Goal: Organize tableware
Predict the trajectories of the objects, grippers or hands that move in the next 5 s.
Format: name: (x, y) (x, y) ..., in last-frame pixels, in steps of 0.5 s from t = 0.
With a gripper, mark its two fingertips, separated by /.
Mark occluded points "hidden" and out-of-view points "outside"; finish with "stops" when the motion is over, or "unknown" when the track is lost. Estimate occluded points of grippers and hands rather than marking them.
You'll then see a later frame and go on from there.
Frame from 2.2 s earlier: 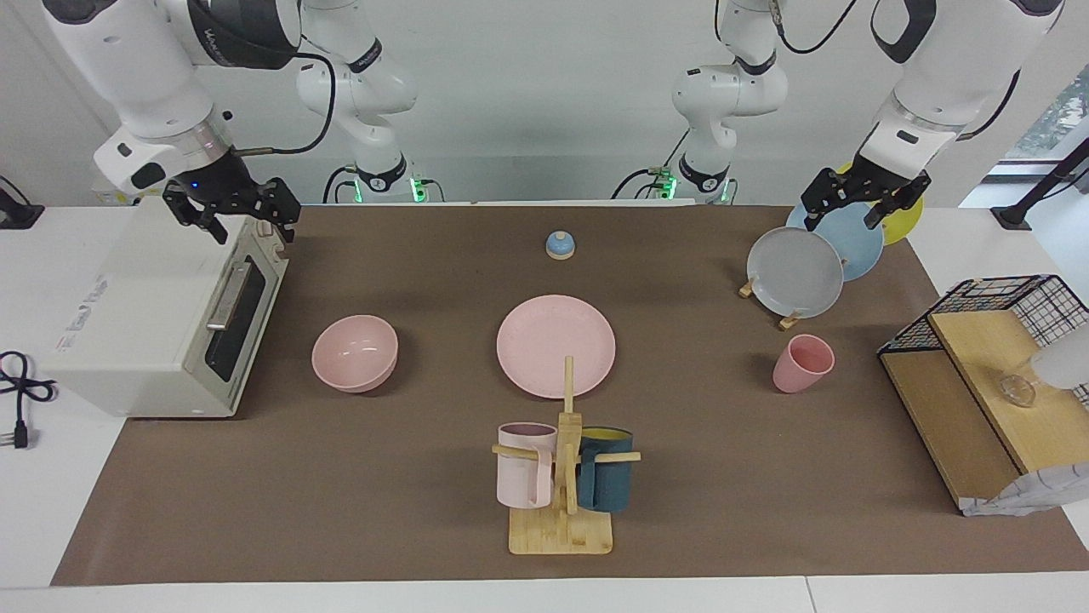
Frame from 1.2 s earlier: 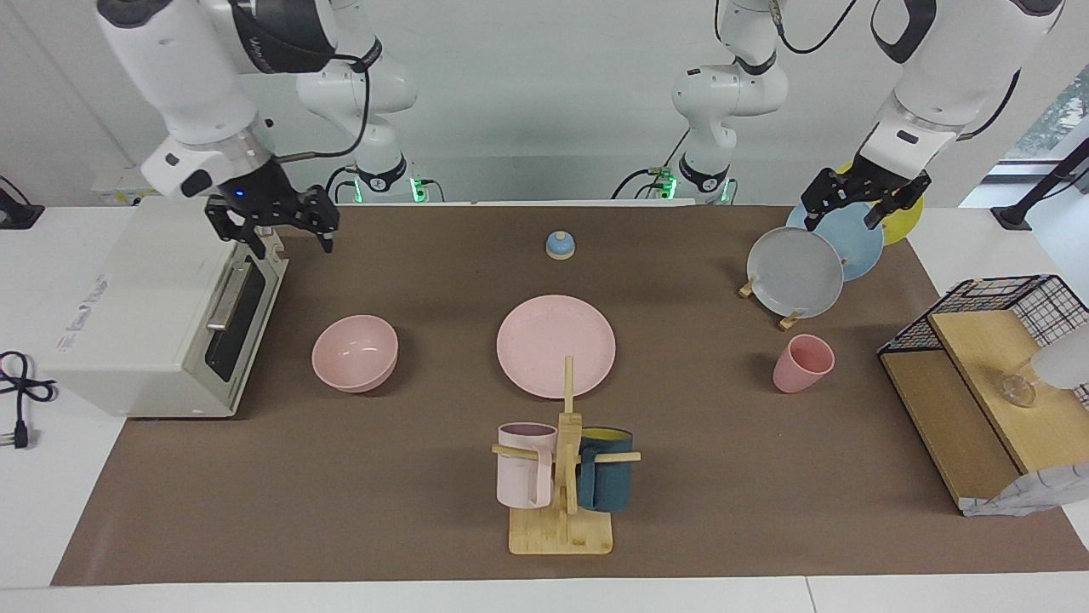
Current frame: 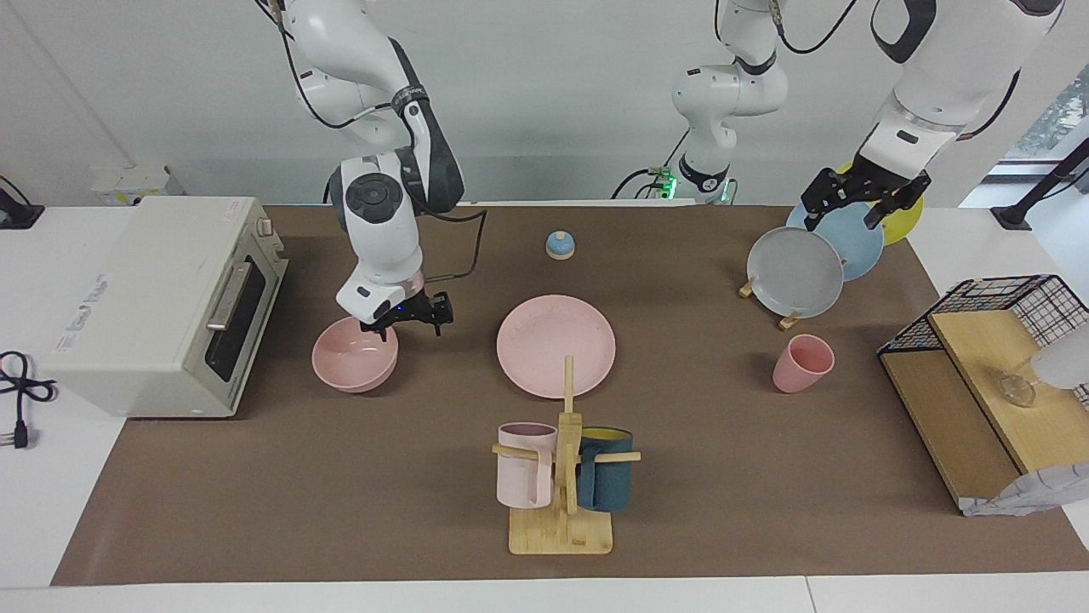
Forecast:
pink bowl: (354, 352) (354, 352) (354, 352) (373, 344) (420, 332) (562, 322) (572, 322) (559, 327) stops
pink cup: (803, 363) (803, 363) (803, 363) (803, 363) (803, 363) (803, 363) (803, 363) (803, 363) (803, 363) (798, 363) (794, 341)
robot's left gripper: (812, 227)/(868, 225) (810, 227)/(866, 225) (809, 230)/(864, 229) (805, 239)/(860, 237) (803, 253)/(857, 252) (787, 319)/(838, 317) (768, 356)/(815, 353) (762, 363)/(804, 358) (774, 364)/(785, 363) (783, 365)/(785, 365) (793, 353)/(795, 353)
robot's right gripper: (380, 342)/(429, 337) (379, 348)/(413, 344) (386, 351)/(409, 348) (392, 352)/(394, 352) (460, 326)/(463, 326) (598, 324)/(600, 324) (609, 325)/(611, 325) (592, 330)/(594, 330) (587, 329)/(589, 329) (573, 318)/(598, 319) (470, 288)/(527, 289)

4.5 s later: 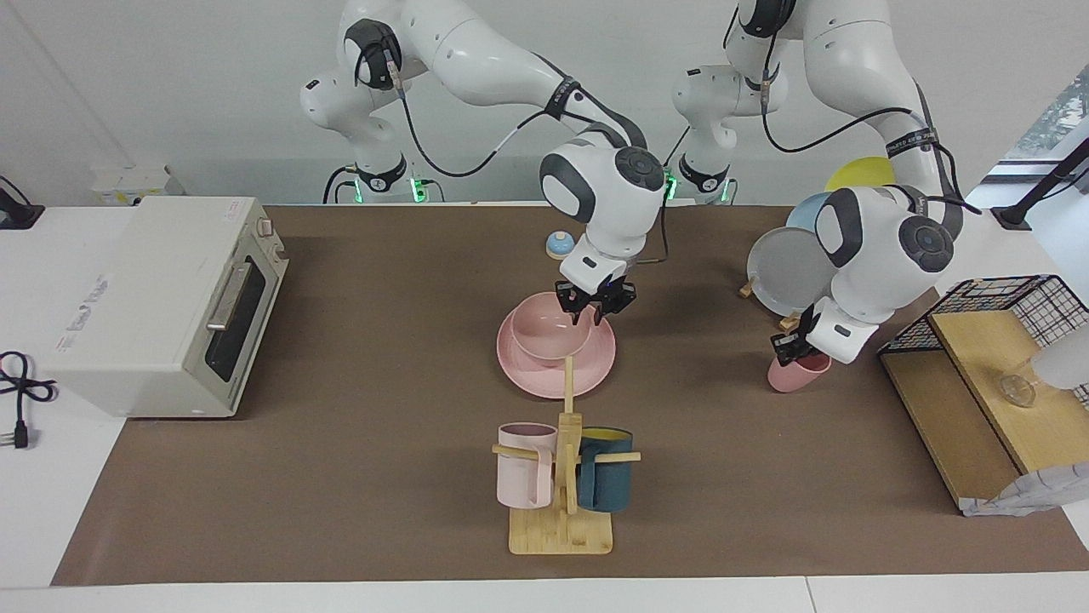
pink cup: (798, 364) (794, 342) (790, 320) (684, 289) (609, 288) (566, 296) (556, 303) (555, 317) stops
robot's left gripper: (783, 365)/(785, 365) (792, 355)/(795, 355) (770, 310)/(773, 309) (663, 281)/(667, 280) (583, 283)/(586, 282) (536, 293)/(539, 292) (534, 304)/(537, 304) (532, 319)/(535, 318) (530, 323)/(533, 322) (514, 326)/(548, 315) (526, 322)/(566, 308)
robot's right gripper: (573, 319)/(596, 320) (485, 292)/(539, 293) (326, 243)/(390, 248) (269, 243)/(331, 245) (246, 240)/(308, 242) (238, 241)/(300, 242) (229, 240)/(290, 243) stops

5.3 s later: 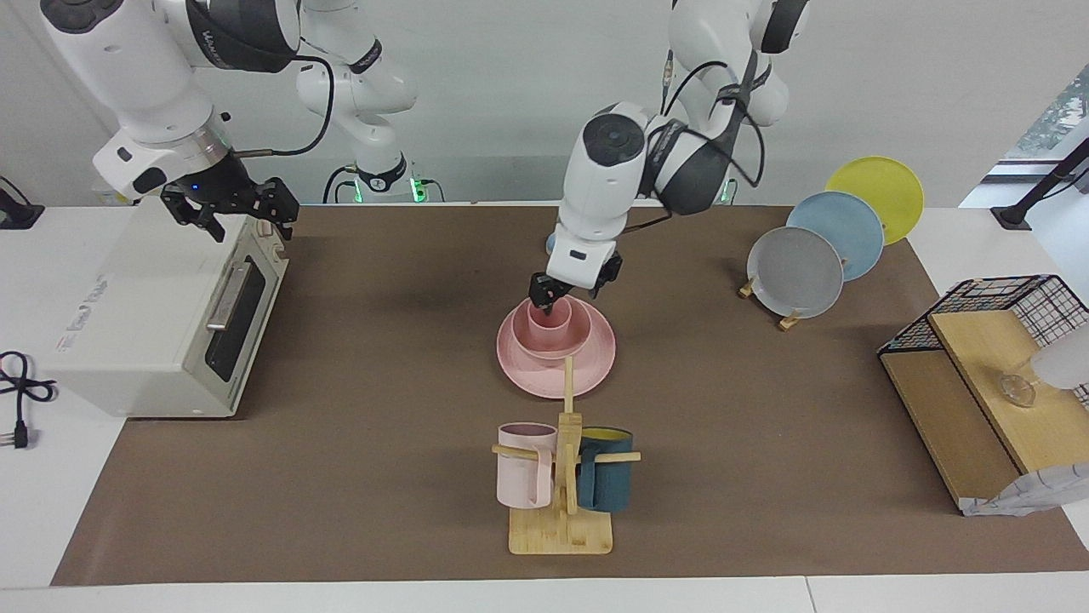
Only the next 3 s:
robot's left gripper: (587, 292)/(630, 277) (739, 279)/(786, 270) (811, 274)/(863, 272) (813, 259)/(868, 256) (797, 222)/(851, 218) stops

